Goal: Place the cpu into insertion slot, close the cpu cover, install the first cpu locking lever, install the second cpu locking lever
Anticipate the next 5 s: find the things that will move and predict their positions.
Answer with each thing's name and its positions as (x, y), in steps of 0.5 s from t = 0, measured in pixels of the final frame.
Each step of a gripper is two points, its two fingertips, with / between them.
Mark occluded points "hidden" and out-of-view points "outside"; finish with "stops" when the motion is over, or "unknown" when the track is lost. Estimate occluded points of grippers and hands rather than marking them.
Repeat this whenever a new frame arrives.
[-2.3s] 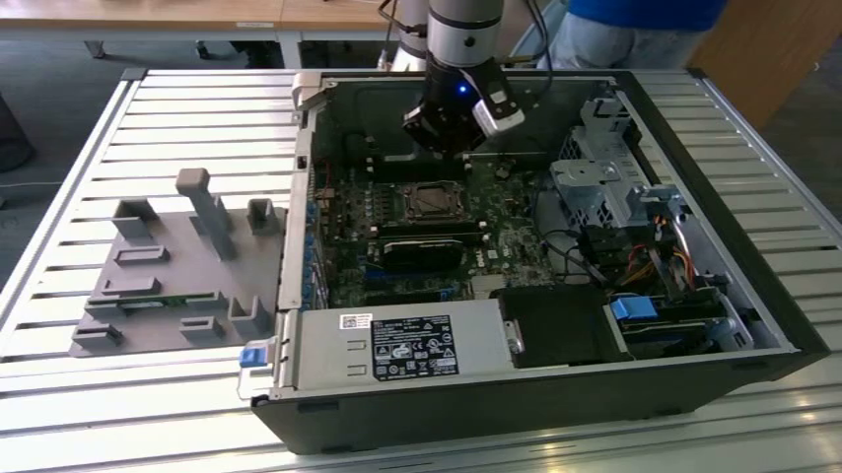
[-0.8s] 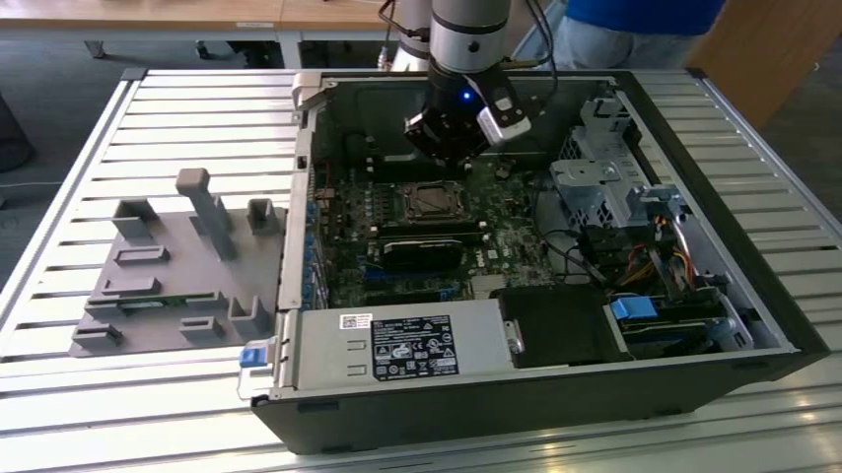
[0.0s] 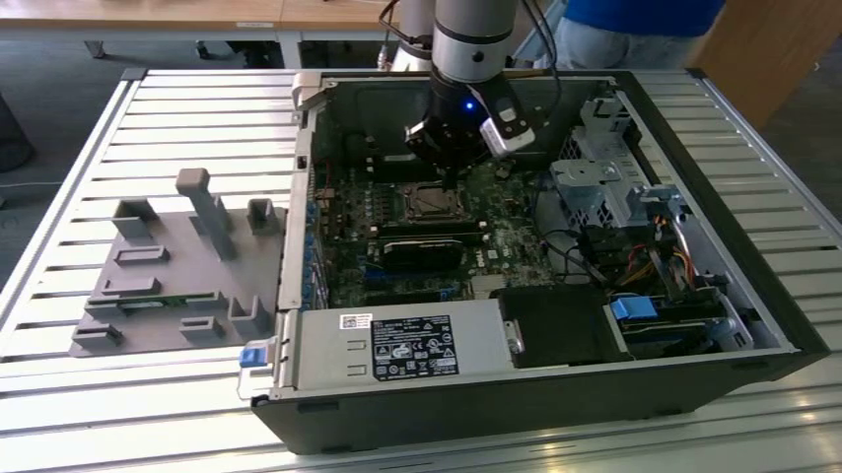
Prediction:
gripper: (447, 194)/(446, 194) (445, 198)/(444, 198) (445, 201)/(445, 201) (446, 203)/(445, 203) (447, 205)/(446, 205) (448, 207)/(447, 207) (449, 213)/(448, 213) (447, 216)/(447, 216) (439, 216)/(438, 216) (429, 217)/(428, 217) (427, 215)/(427, 215)

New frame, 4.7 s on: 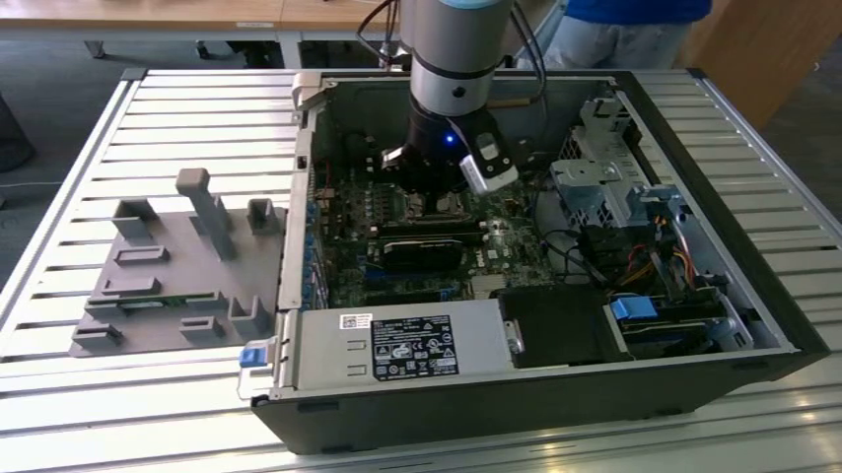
gripper: (428, 217)/(427, 217) (427, 215)/(426, 215) (424, 217)/(423, 217) (421, 219)/(421, 219) (421, 222)/(421, 222) (419, 223)/(418, 223) (415, 223)/(415, 223) (414, 224)/(413, 224) stops

